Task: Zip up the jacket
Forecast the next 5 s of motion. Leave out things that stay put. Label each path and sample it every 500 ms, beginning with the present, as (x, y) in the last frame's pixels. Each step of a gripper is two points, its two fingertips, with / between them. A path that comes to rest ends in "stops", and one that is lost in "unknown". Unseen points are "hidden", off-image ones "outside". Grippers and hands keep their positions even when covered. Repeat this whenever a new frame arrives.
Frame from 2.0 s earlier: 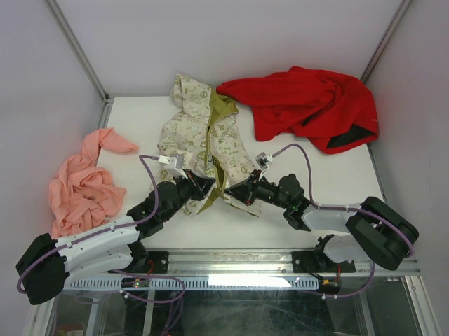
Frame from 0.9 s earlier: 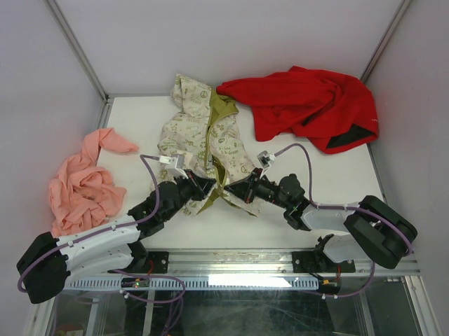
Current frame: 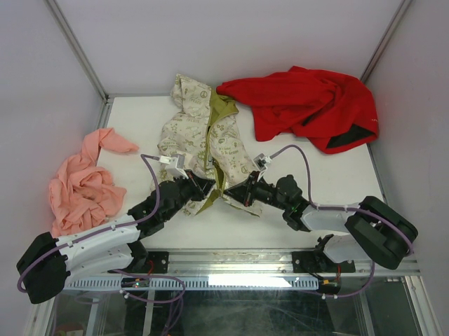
robot's left gripper: (214, 180)/(214, 180) (214, 180)/(214, 180) (214, 180)/(214, 180) (213, 180)/(214, 180) (213, 185)/(213, 185) (214, 184)/(214, 184) (206, 186)/(213, 184) (207, 188)/(211, 185) (212, 187)/(212, 187) (214, 192)/(214, 192) (217, 194)/(218, 193)

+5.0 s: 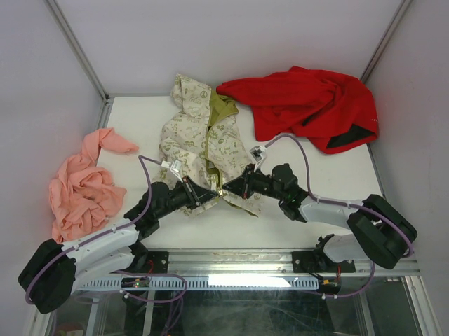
cream printed jacket with green zipper: (206, 150) (206, 150) (206, 149) (206, 149) (206, 149) (206, 149) (206, 149) (207, 151) (208, 155) (208, 160) (209, 162)
robot's left gripper: (217, 194)/(218, 194) (219, 193)/(219, 193) (219, 197)/(219, 197) (219, 198)/(219, 198) (218, 200)/(219, 200) (217, 201)/(218, 201) (217, 202)/(217, 202) (216, 207)/(216, 207) (207, 215)/(208, 215) (202, 188)/(211, 187) (215, 188)/(216, 188)
robot's right gripper: (223, 184)/(223, 184) (229, 180)/(233, 177) (226, 203)/(229, 190) (222, 207)/(223, 195) (222, 201)/(223, 196) (221, 201)/(221, 198) (220, 201)/(220, 201) (217, 191)/(217, 191) (221, 172)/(221, 172) (216, 177)/(216, 177) (219, 177)/(219, 177)

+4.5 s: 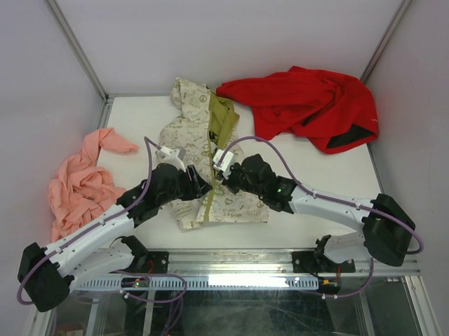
cream printed jacket with green zipper: (208, 160) (209, 162) (213, 173) (201, 166) (222, 184) (218, 186) (214, 188) (209, 190) (208, 192) stops
robot's left gripper: (203, 188)/(211, 187) (215, 188)/(216, 188) (206, 195)/(206, 195) (184, 130)/(185, 130) (173, 153)/(174, 153) (163, 159)/(164, 159) (154, 160)/(162, 159) (159, 143)/(183, 141) (203, 156)/(221, 155) (214, 171)/(231, 170) (220, 174)/(237, 173)
robot's right gripper: (216, 177)/(216, 177) (219, 177)/(219, 177) (238, 142)/(238, 142) (261, 123)/(261, 123) (266, 150)/(266, 150) (285, 149)/(285, 149) (294, 148)/(294, 148) (249, 164)/(258, 161) (236, 141)/(248, 138) (251, 168)/(259, 166) (251, 179)/(259, 176)

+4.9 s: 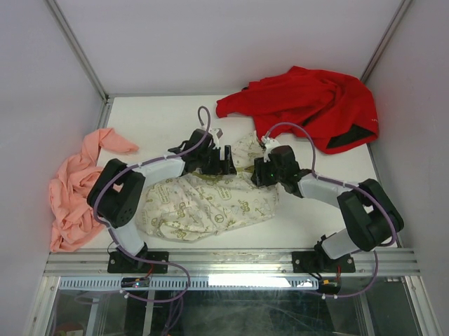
robot's left gripper: (219, 173)/(236, 173) (233, 174)/(237, 175) (231, 171)/(233, 172) (232, 174)/(233, 174) (231, 174)/(232, 175) (229, 177)/(230, 177) (227, 177)/(229, 179) (227, 175)/(233, 177) (231, 174)/(233, 175) stops
robot's right gripper: (251, 179)/(259, 177) (249, 176)/(257, 174) (245, 164)/(251, 162) (237, 166)/(245, 163) (231, 164)/(237, 161) (232, 165)/(235, 163) (233, 166)/(236, 165) (235, 166)/(237, 166) (236, 167)/(236, 167) (235, 168)/(236, 168) (245, 164)/(245, 164)

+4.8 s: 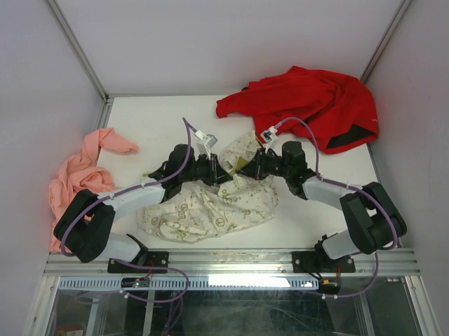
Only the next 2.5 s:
robot's left gripper: (232, 177)/(233, 177) (225, 174)/(226, 174) (222, 176)/(223, 176) (211, 193)/(222, 194) (175, 161)/(198, 159) (124, 159)/(150, 155)
robot's right gripper: (237, 171)/(237, 171) (261, 152)/(261, 152) (293, 137)/(293, 137) (288, 153)/(302, 151) (308, 159)/(334, 159) (326, 164)/(354, 168)

